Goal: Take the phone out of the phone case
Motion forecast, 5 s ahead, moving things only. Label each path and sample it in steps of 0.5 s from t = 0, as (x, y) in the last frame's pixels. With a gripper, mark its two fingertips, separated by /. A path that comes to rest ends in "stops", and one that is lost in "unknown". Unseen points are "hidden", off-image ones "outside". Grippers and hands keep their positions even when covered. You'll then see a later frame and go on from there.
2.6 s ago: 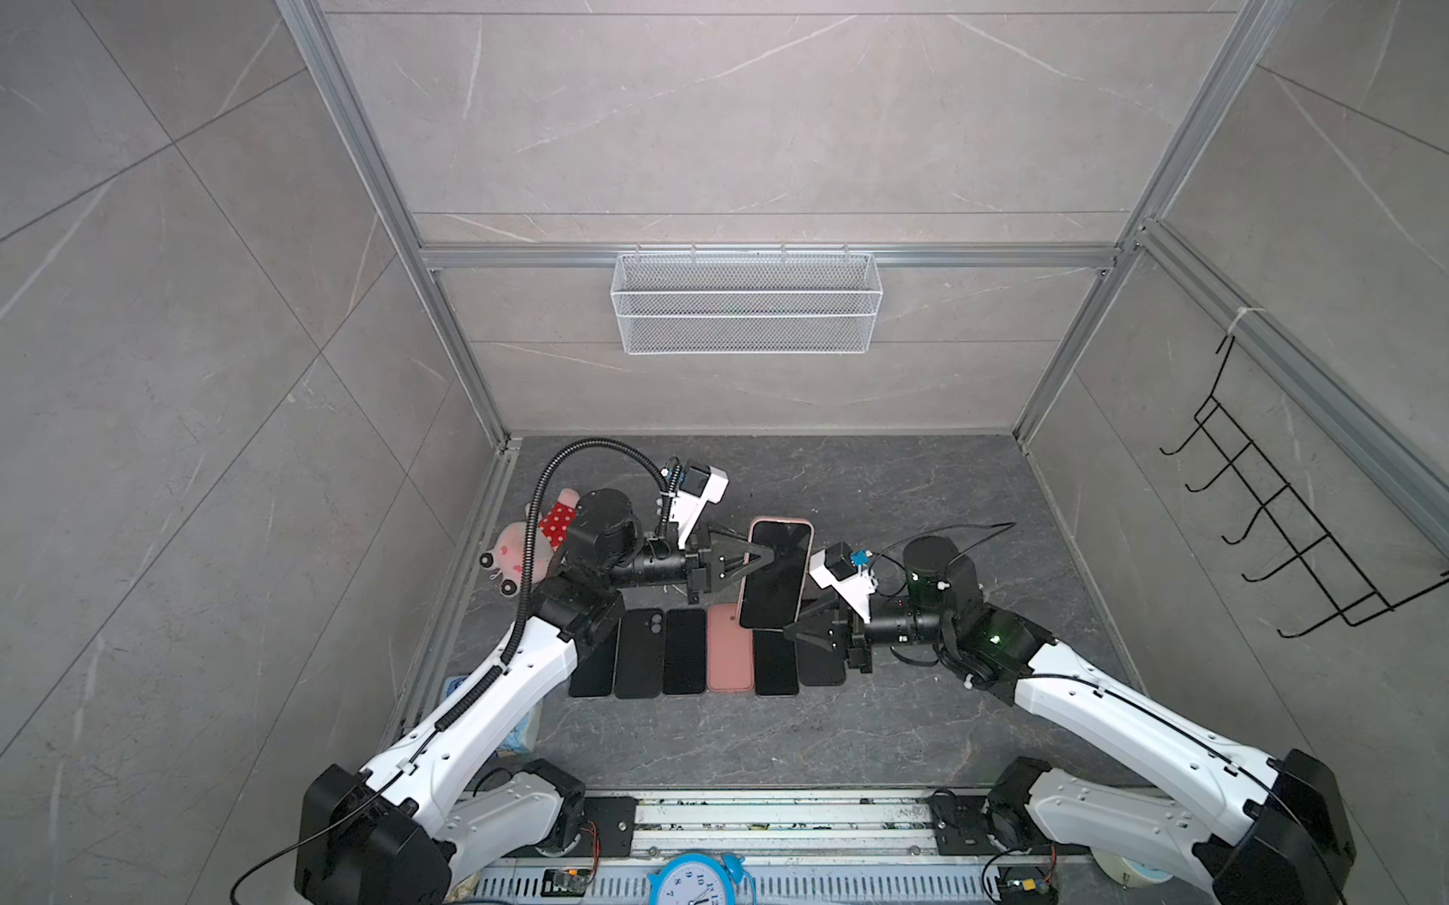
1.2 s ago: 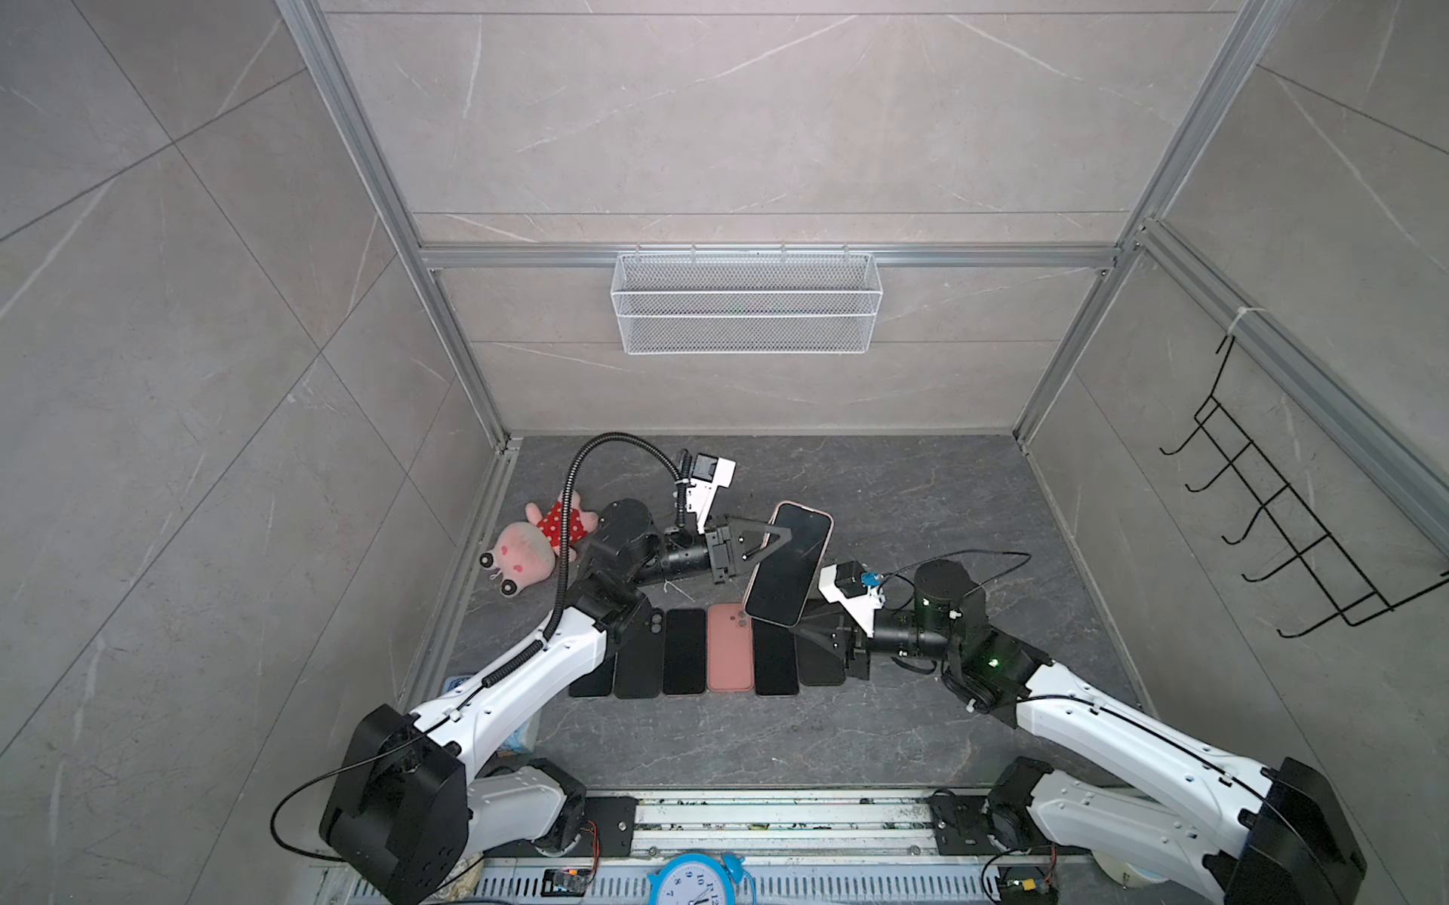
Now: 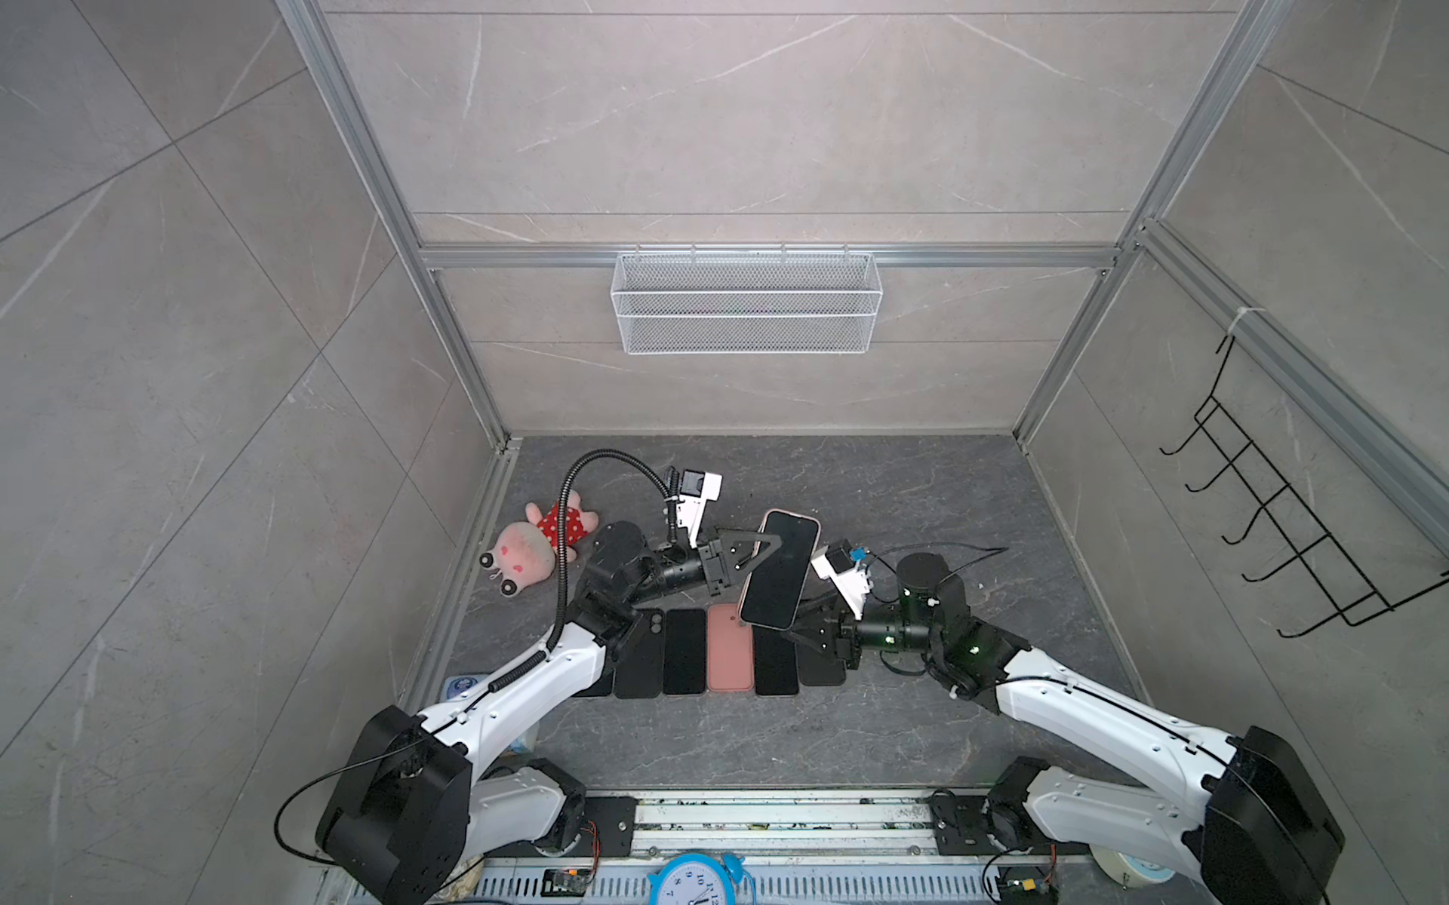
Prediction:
black smartphone: (779, 570) (779, 568) (786, 581) (788, 577) (787, 600) (786, 622) (789, 634) (794, 639) (796, 645) (793, 650) (790, 656)
pink phone case: (779, 570) (779, 568) (786, 581) (788, 577) (792, 585) (795, 594) (804, 605) (817, 619) stops
robot's left gripper: (781, 543)/(783, 545) (780, 542)/(781, 544) (787, 555)/(788, 557) (788, 549)/(790, 550) (792, 559)/(800, 559) (788, 593)/(809, 595) (780, 615)/(803, 616) (803, 613)/(824, 613) (800, 620)/(829, 622) (803, 637)/(836, 650) (780, 658)/(813, 677)
robot's right gripper: (780, 628)/(787, 613) (784, 621)/(791, 607) (789, 597)/(796, 584) (792, 589)/(794, 586) (805, 592)/(805, 591) (808, 610)/(809, 610) (803, 626)/(804, 627) (825, 629)/(826, 630) (820, 643)/(822, 644) stops

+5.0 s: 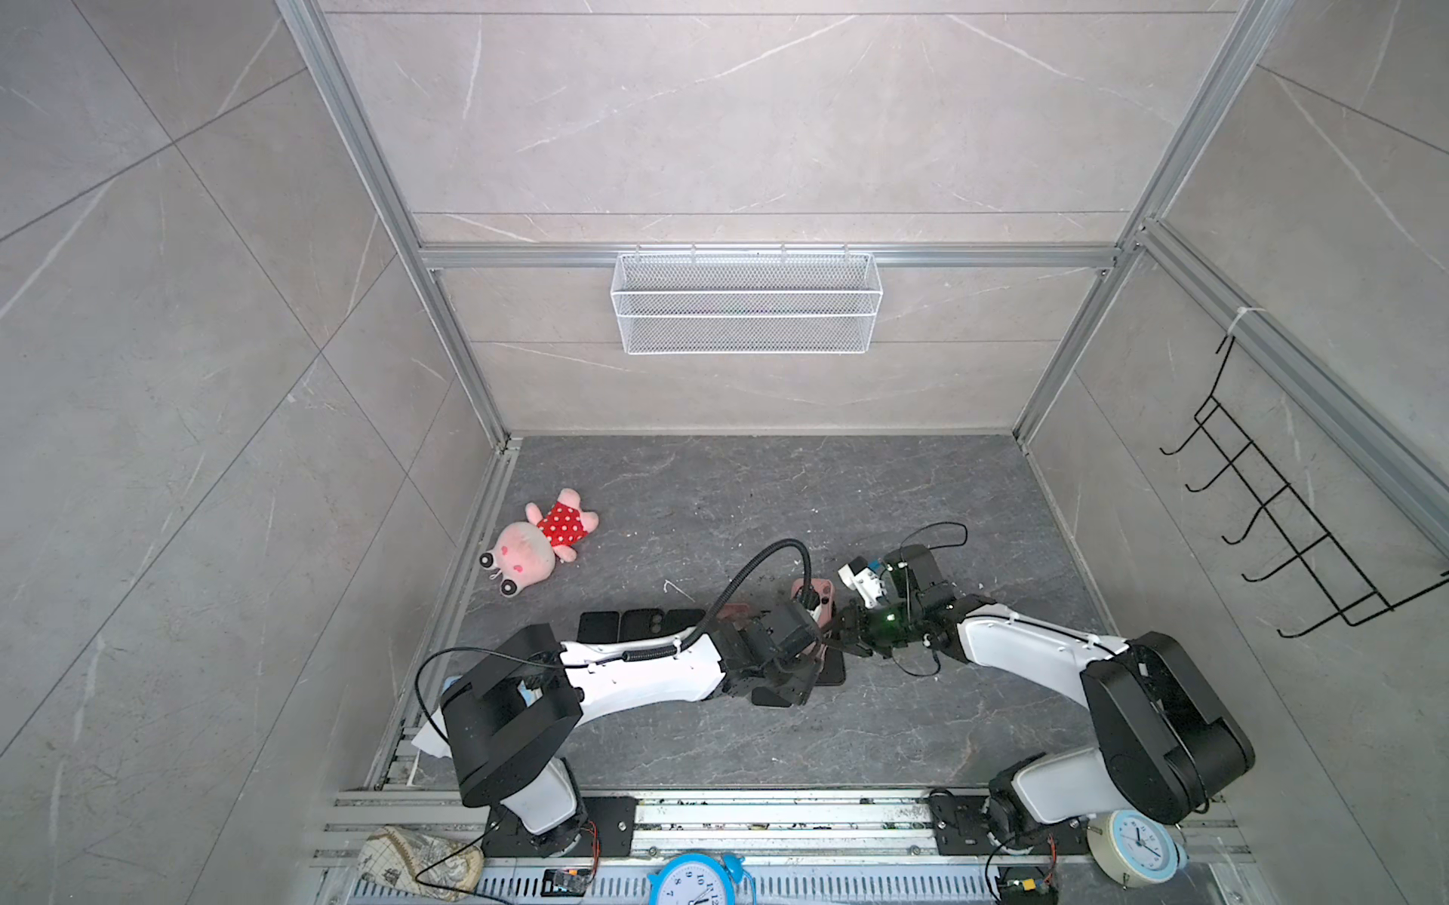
pink phone case: (813, 622) (811, 620) (811, 620) (810, 622) (809, 624) (808, 624) (808, 624) (808, 624) (808, 619) (822, 610) (873, 596)
robot's left gripper: (780, 658)/(813, 677) (757, 661)/(794, 681) (756, 663)/(797, 682) (751, 660)/(793, 677) (747, 658)/(793, 675) (747, 661)/(794, 676) (747, 666)/(794, 679) (749, 667)/(792, 678) (743, 668)/(785, 679) (744, 664)/(786, 676) (775, 645)/(817, 656)
robot's right gripper: (815, 639)/(817, 639) (814, 634)/(815, 634) (815, 635)/(816, 635) (814, 638)/(815, 638) (815, 637)/(816, 638) (815, 638)/(817, 638) (815, 637)/(817, 638) (815, 637)/(817, 638) (817, 634)/(818, 635) (832, 624)/(833, 625) (875, 616)/(877, 616)

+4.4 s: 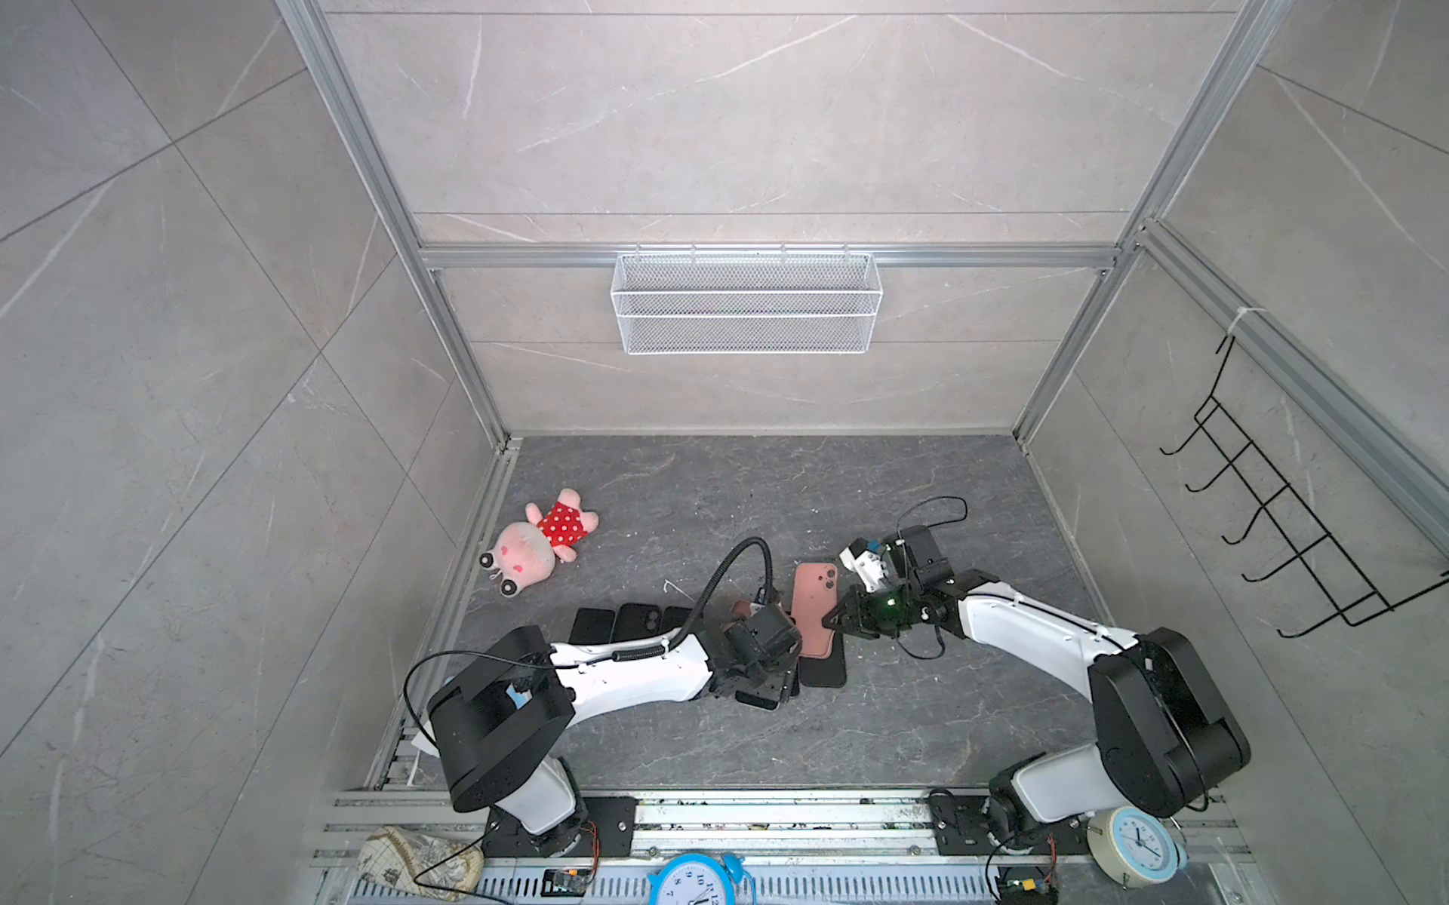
black smartphone: (765, 663) (785, 652) (835, 637) (866, 633) (871, 637) (874, 639) (876, 641) (869, 641) stops
pink phone case: (813, 611) (857, 602) (909, 589) (926, 594) (921, 604) (921, 610) (923, 621) (914, 627) (899, 624) stops
robot's left gripper: (744, 664)/(786, 676) (762, 649)/(804, 661) (822, 634)/(865, 646) (849, 641)/(890, 653) (853, 644)/(894, 654) (850, 643)/(898, 653) (834, 618)/(885, 628) (741, 587)/(795, 593) (702, 615)/(744, 624) (691, 624)/(718, 634) (686, 621)/(711, 628)
robot's right gripper: (824, 624)/(825, 624) (861, 619)/(863, 619) (931, 600)/(933, 600) (934, 613)/(936, 613) (930, 615)/(932, 616) (926, 622)/(930, 623) (940, 631)/(945, 631) (919, 632)/(925, 631) (904, 625)/(947, 618) (901, 592)/(953, 587) (890, 588)/(944, 580)

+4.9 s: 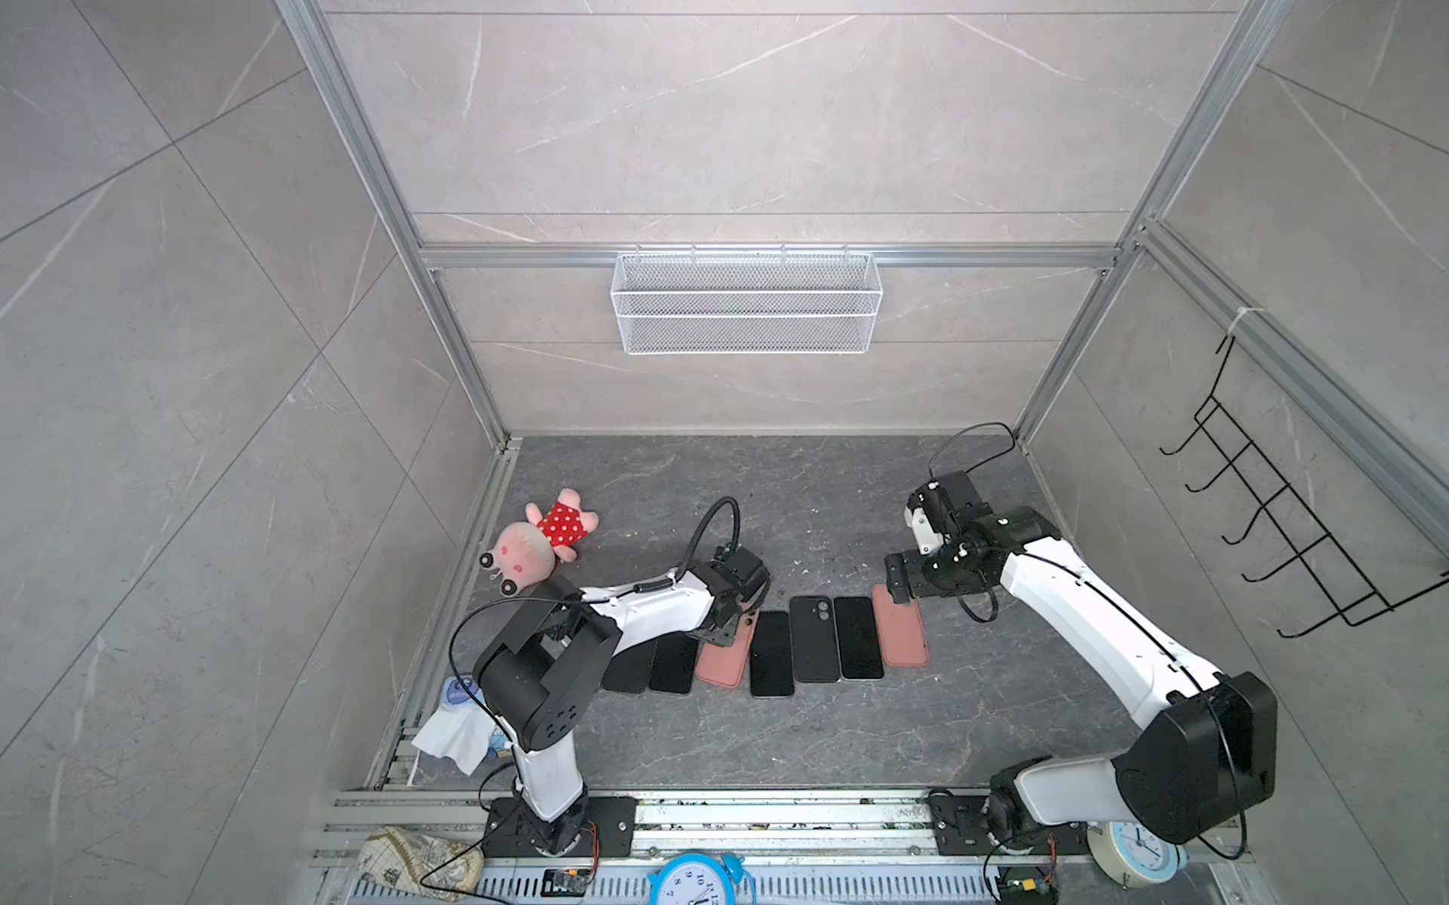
robot's left gripper: (687, 620)/(712, 628) (686, 628)/(710, 634) (706, 619)/(732, 624) (702, 617)/(725, 621) (700, 614)/(729, 620) (599, 584)/(664, 583) (552, 600)/(612, 596) (554, 582)/(611, 582) (544, 568)/(600, 563) stops
robot's right gripper: (891, 587)/(945, 580) (882, 589)/(938, 581) (878, 590)/(934, 582) (880, 595)/(936, 587) (880, 602)/(936, 593) (911, 595)/(971, 589) (898, 581)/(956, 574) (915, 565)/(974, 564) (921, 561)/(978, 563) (932, 549)/(988, 557) (932, 548)/(988, 557)

